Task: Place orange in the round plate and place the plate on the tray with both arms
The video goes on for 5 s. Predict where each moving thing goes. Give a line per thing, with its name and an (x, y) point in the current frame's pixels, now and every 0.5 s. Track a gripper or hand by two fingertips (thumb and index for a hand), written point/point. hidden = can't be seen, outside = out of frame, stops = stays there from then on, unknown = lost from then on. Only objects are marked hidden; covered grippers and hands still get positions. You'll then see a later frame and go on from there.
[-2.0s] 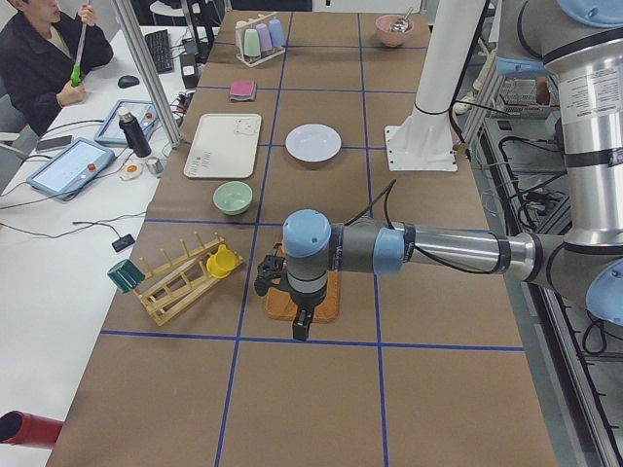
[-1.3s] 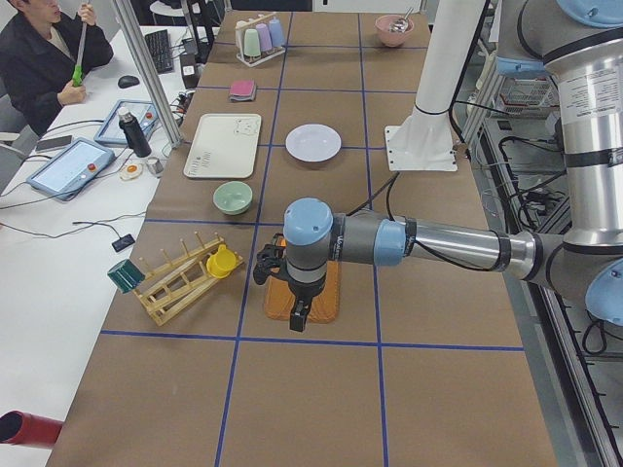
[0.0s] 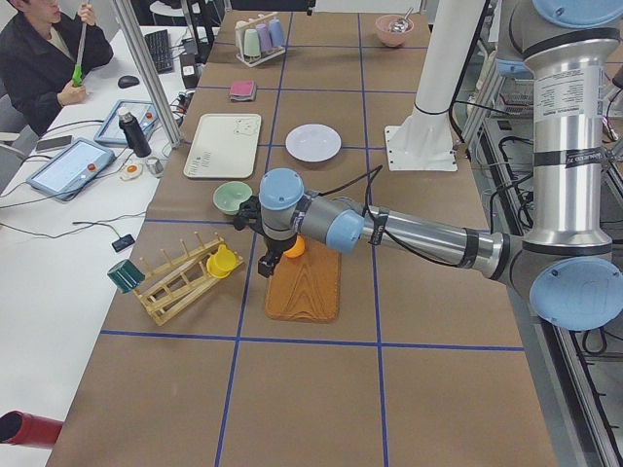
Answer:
orange: (293, 247) (293, 247) (293, 247) (293, 247) (289, 234) (286, 213) (286, 171) (303, 146) (309, 139) stops
hand on the right: (83, 10)/(87, 6) (74, 5)/(78, 2) (69, 3)/(70, 0) (65, 4)/(61, 1) (66, 4)/(62, 1) (68, 4)/(64, 1) (68, 4)/(64, 1) (62, 6)/(57, 2) stops
robot's left gripper: (271, 272)/(289, 246) (281, 261)/(292, 236) (285, 253)/(292, 229) (286, 257)/(294, 235) (287, 256)/(294, 236) (280, 224)/(285, 206) (283, 181)/(286, 164) (302, 153)/(302, 139) (307, 144)/(306, 131) (308, 147)/(307, 134) (307, 144)/(307, 129)
robot's right gripper: (312, 19)/(309, 14) (314, 35)/(314, 28) (315, 40)/(315, 33) (315, 41)/(315, 33) (315, 41)/(315, 34) (312, 43)/(312, 37) (307, 51)/(310, 48) (306, 63)/(312, 64) (315, 76)/(322, 80) (324, 83)/(331, 88) (330, 87)/(337, 93)

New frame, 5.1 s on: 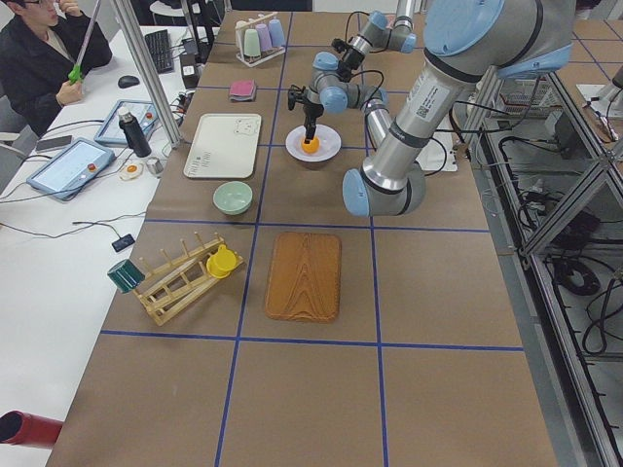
orange: (310, 144) hidden hidden hidden (310, 144) (310, 144) (310, 144) (303, 140) (295, 136) (274, 132) (242, 127)
round white plate: (313, 143) (313, 143) (313, 143) (313, 143) (313, 143) (313, 143) (313, 143) (309, 140) (303, 135) (283, 131) (250, 128)
robot's left gripper: (306, 144)/(306, 129) (292, 161)/(298, 145) (266, 216)/(280, 196) (242, 310)/(263, 281) (249, 344)/(267, 309) (251, 346)/(268, 310) (251, 345)/(268, 310) (250, 344)/(267, 308) stops
robot's right gripper: (331, 88)/(338, 94) (340, 98)/(347, 106) (342, 106)/(350, 115) (341, 108)/(350, 116) (335, 112)/(344, 121) (327, 123)/(336, 130) (323, 128)/(331, 134) (322, 132)/(327, 136) (318, 129)/(319, 130) (301, 115)/(302, 117) (267, 117)/(268, 118)

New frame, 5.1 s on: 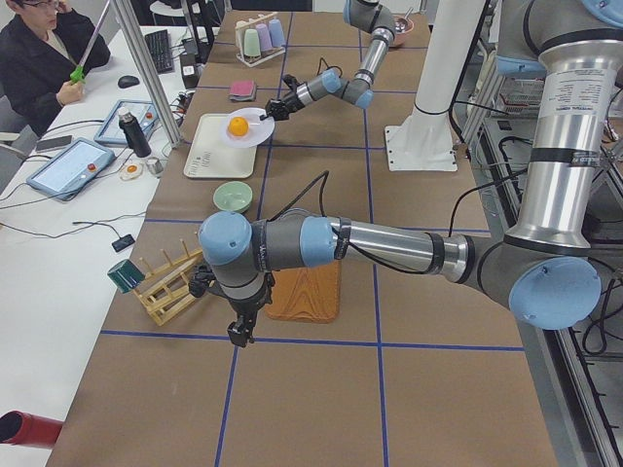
orange: (237, 126) (227, 133) (221, 138) stops
round white plate: (246, 127) (236, 135) (229, 140) stops
metal stick with green handle: (93, 38) (93, 38) (92, 38) (92, 38) (92, 38) (92, 38) (92, 38) (84, 40) (79, 42) stops
hand on the right: (60, 8)/(56, 4) (60, 7)/(54, 4) (59, 7)/(54, 4) (59, 8)/(54, 5) (59, 8)/(54, 5) (59, 9)/(54, 6) (60, 9)/(55, 6) (74, 10)/(73, 5) (81, 11)/(83, 4) stops
robot's left gripper: (250, 340)/(267, 305) (250, 338)/(267, 303) (251, 337)/(268, 301) (263, 349)/(280, 314) (271, 350)/(286, 315) (289, 346)/(298, 310) (292, 351)/(300, 314) (300, 357)/(308, 320) stops
robot's right gripper: (263, 119)/(264, 120) (246, 128)/(248, 129) (245, 122)/(254, 127) (258, 109)/(270, 108) (274, 74)/(279, 65) (290, 39)/(288, 29) (311, 17)/(308, 9) (319, 15)/(317, 8) stops

